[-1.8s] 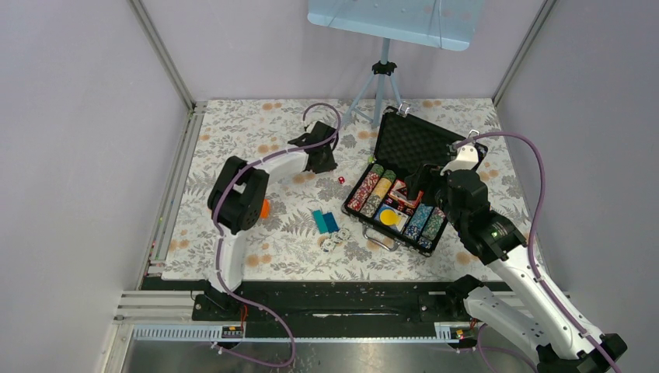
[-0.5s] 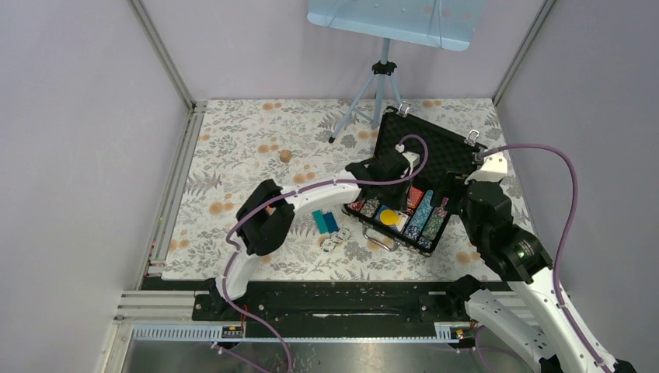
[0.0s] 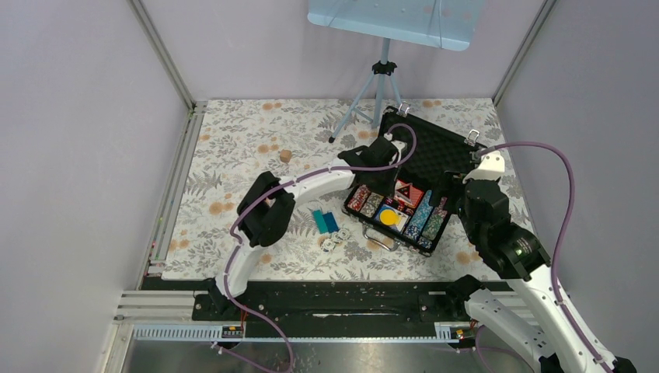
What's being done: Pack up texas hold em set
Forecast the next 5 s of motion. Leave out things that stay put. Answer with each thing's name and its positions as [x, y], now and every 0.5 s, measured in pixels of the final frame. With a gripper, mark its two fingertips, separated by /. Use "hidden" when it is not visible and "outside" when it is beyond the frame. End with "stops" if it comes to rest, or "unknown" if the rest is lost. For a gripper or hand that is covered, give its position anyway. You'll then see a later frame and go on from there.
robot's left gripper: [390, 194]/[393, 196] [389, 198]/[392, 200] [391, 200]/[394, 202] [393, 203]/[397, 205] [396, 205]/[399, 207] [396, 206]/[402, 208] [393, 201]/[401, 204] [393, 194]/[401, 197] [342, 174]/[354, 175] [335, 175]/[348, 173] [335, 179]/[346, 176]

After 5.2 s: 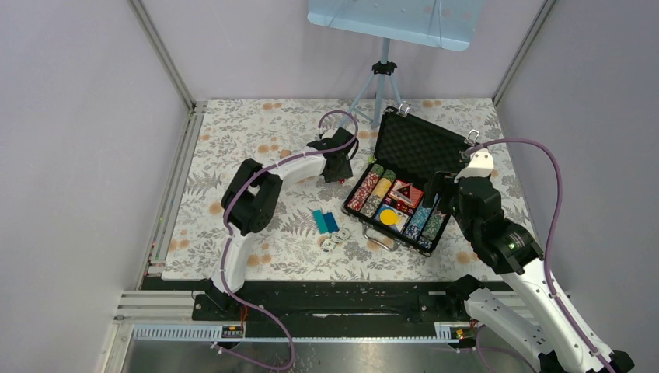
red die: [341, 180] [341, 181] [342, 181] hidden hidden hidden hidden hidden hidden hidden [394, 203]
robot's left gripper: [336, 179]/[346, 177] [338, 179]/[345, 177] [339, 179]/[344, 178] [352, 163]/[357, 162] [398, 193]/[403, 194] [396, 198]/[400, 199] [393, 199]/[398, 201] [393, 198]/[398, 199] [394, 197]/[398, 198] [392, 196]/[401, 199] [393, 186]/[403, 189]

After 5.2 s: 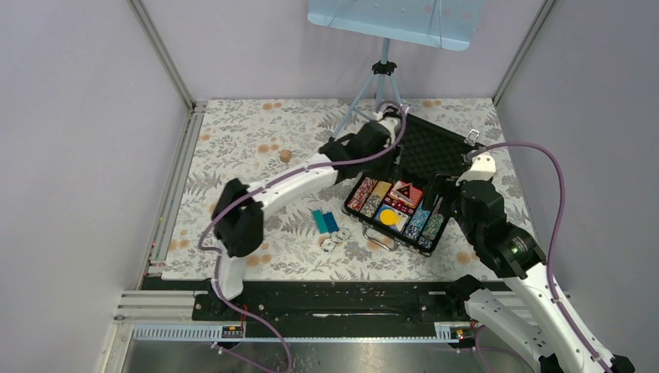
robot's left gripper: [385, 172]/[399, 176] [284, 160]/[314, 155] [239, 195]/[265, 179] [244, 195]/[268, 180] [264, 207]/[285, 198] [272, 221]/[290, 214] [300, 240]/[312, 235] [314, 246]/[324, 242] [317, 254]/[326, 250] stops
robot's right gripper: [424, 188]/[454, 189] [411, 190]/[442, 189] [393, 193]/[419, 192] [392, 207]/[417, 206] [364, 225]/[387, 220] [340, 229]/[359, 225] [340, 229]/[352, 225] stops

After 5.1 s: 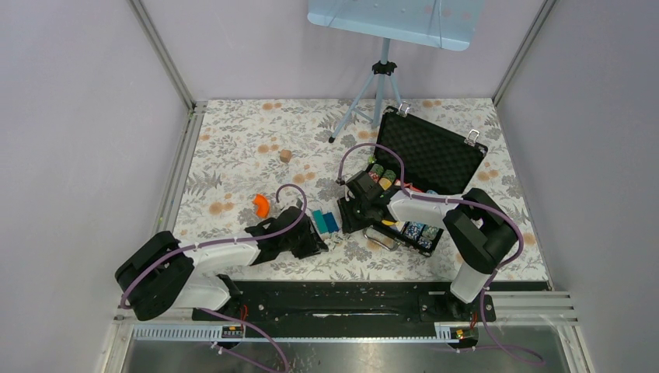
robot's right gripper: [344, 230]/[351, 228] [343, 231]/[348, 229] [342, 233]/[347, 231] [341, 234]/[346, 233] [339, 235]/[344, 233] [337, 238]/[342, 237] [334, 239]/[339, 237] [332, 239]/[337, 237] [332, 240]/[338, 237] [330, 234]/[339, 231] [328, 234]/[337, 230]

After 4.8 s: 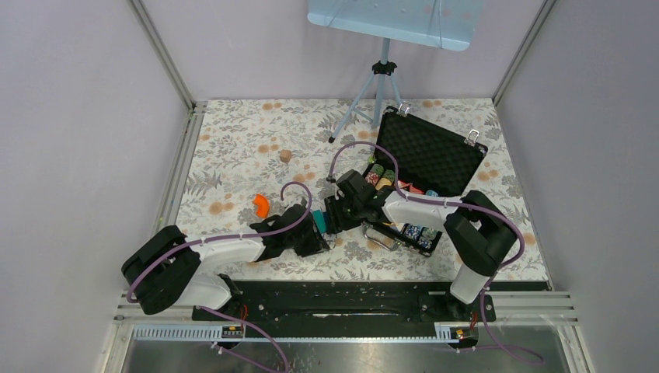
robot's left gripper: [323, 249]/[329, 247] [323, 249]/[329, 247] [323, 249]/[328, 247] [323, 249]/[328, 247] [323, 249]/[327, 248] [322, 249]/[327, 248] [322, 249]/[326, 248] [316, 238]/[320, 236] [314, 246]/[323, 239] [319, 246]/[324, 241] [314, 241]/[319, 237]

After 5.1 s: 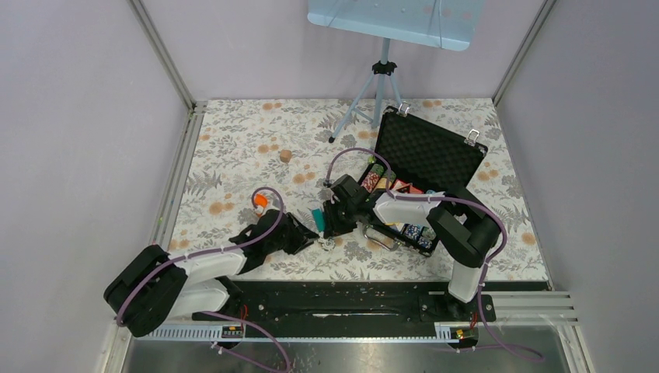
white poker chip: [324, 240] [324, 240] [325, 239] [325, 238] [325, 237] [326, 238] [328, 239] [329, 235] [332, 219] [336, 208] [339, 206]
robot's left gripper: [313, 240]/[318, 236] [316, 238]/[321, 234] [319, 235]/[323, 231] [323, 234]/[326, 231] [324, 234]/[327, 231] [329, 241]/[332, 239] [329, 241]/[331, 239] [327, 240]/[328, 239] [329, 218]/[330, 218] [336, 210]/[336, 210] [339, 209]/[340, 209]
robot's right gripper: [326, 236]/[330, 235] [327, 237]/[332, 236] [328, 236]/[333, 235] [330, 236]/[335, 235] [329, 232]/[333, 232] [319, 230]/[322, 230] [319, 230]/[323, 230] [338, 214]/[346, 213] [348, 215]/[361, 214] [345, 206]/[355, 206] [342, 206]/[346, 206]

